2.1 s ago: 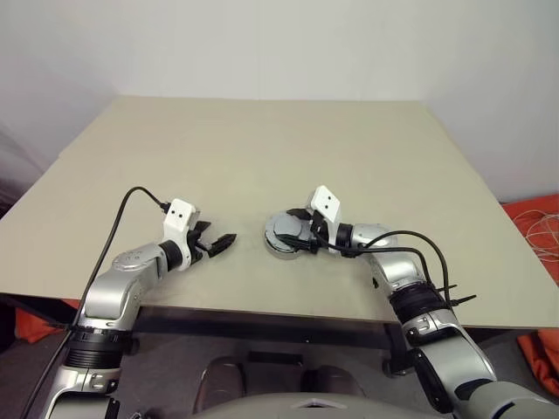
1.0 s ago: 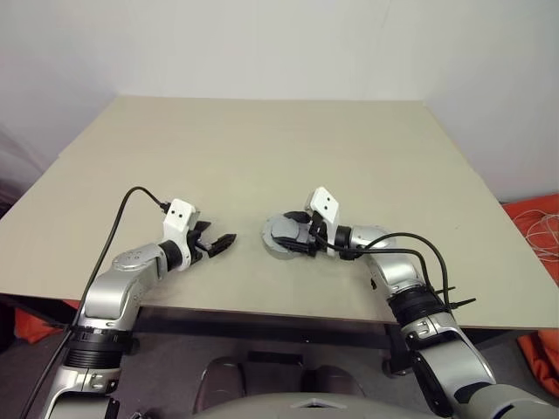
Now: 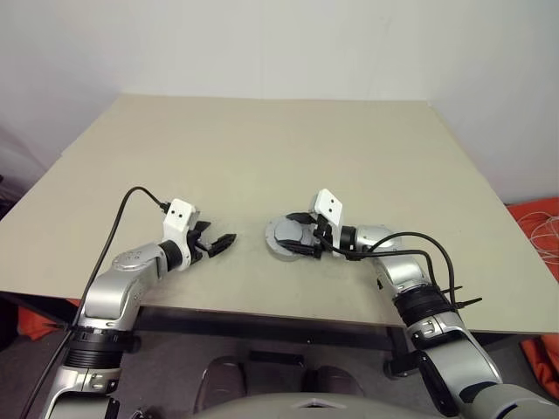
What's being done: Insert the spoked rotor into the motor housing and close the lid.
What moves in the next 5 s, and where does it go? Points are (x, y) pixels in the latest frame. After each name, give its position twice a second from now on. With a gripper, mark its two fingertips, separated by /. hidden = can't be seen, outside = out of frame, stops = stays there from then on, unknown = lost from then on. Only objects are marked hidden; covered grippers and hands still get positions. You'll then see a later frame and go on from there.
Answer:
left gripper: (237, 234)/(212, 222) (254, 226)/(235, 217) (272, 217)/(257, 213) (283, 217)/(272, 218) (282, 228)/(273, 232) (275, 228)/(267, 232) (273, 230)/(266, 234) (275, 232)/(267, 235) (275, 233)/(268, 237) (271, 230)/(263, 235) (268, 228)/(261, 233)
right gripper: (276, 241)/(286, 216) (276, 241)/(285, 216) (275, 242)/(285, 216) (275, 242)/(285, 216) (276, 242)/(287, 216) (278, 244)/(290, 214) (278, 227)/(292, 203) (295, 231)/(303, 223) (301, 233)/(308, 239) (279, 229)/(292, 240) (275, 230)/(287, 241)

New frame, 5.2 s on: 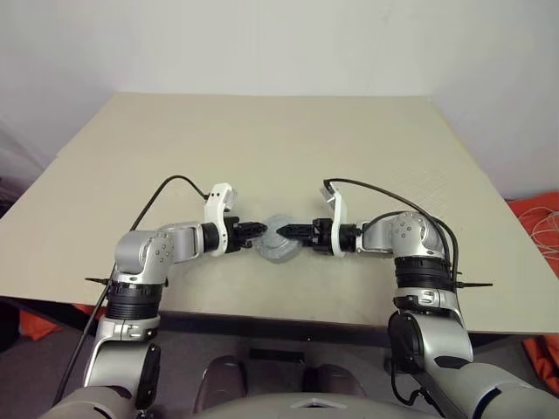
gray round motor housing with lid: (279, 239) (278, 234) (271, 208) (266, 189) (262, 191) (257, 186) (252, 187) (255, 183) (256, 180) (262, 183) (259, 186)
left gripper: (267, 227)/(260, 233) (265, 225)/(259, 231) (256, 207)/(250, 214) (242, 191)/(237, 198) (230, 180)/(225, 189) (246, 173)/(244, 202) (248, 167)/(245, 201) (244, 175)/(243, 194) (245, 172)/(244, 191) (252, 173)/(250, 193) (248, 175)/(246, 195)
right gripper: (276, 231)/(286, 241) (275, 223)/(286, 236) (272, 196)/(281, 213) (269, 177)/(277, 197) (265, 179)/(273, 199) (260, 173)/(269, 194) (256, 174)/(266, 195) (258, 172)/(267, 192) (259, 167)/(269, 189) (258, 166)/(270, 192) (259, 167)/(273, 195)

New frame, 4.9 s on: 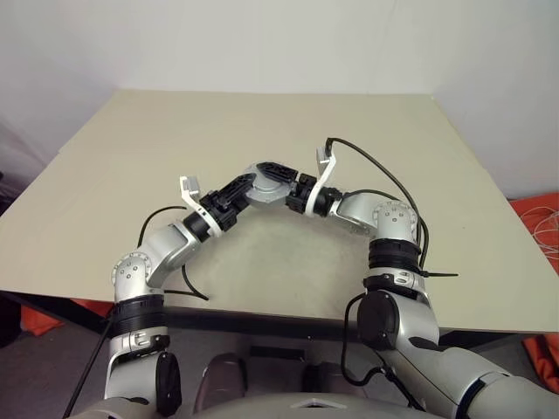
gray round motor housing with lid: (266, 185) (228, 189) (189, 192) (164, 198) (156, 206) (145, 213) (152, 209) (160, 206) stops
left gripper: (256, 174)/(253, 194) (217, 178)/(218, 198) (179, 183)/(183, 202) (153, 188)/(159, 207) (144, 192)/(150, 212) (128, 198)/(129, 221) (180, 205)/(169, 211) (232, 211)/(208, 201) (241, 211)/(216, 199) (245, 209)/(219, 197) (247, 207)/(221, 196)
right gripper: (257, 166)/(271, 195) (269, 171)/(281, 196) (281, 177)/(292, 198) (286, 180)/(297, 200) (285, 183)/(296, 203) (284, 186)/(295, 205) (298, 201)/(310, 204) (312, 216)/(325, 203) (310, 221)/(323, 205) (304, 218)/(318, 200) (300, 214)/(315, 196)

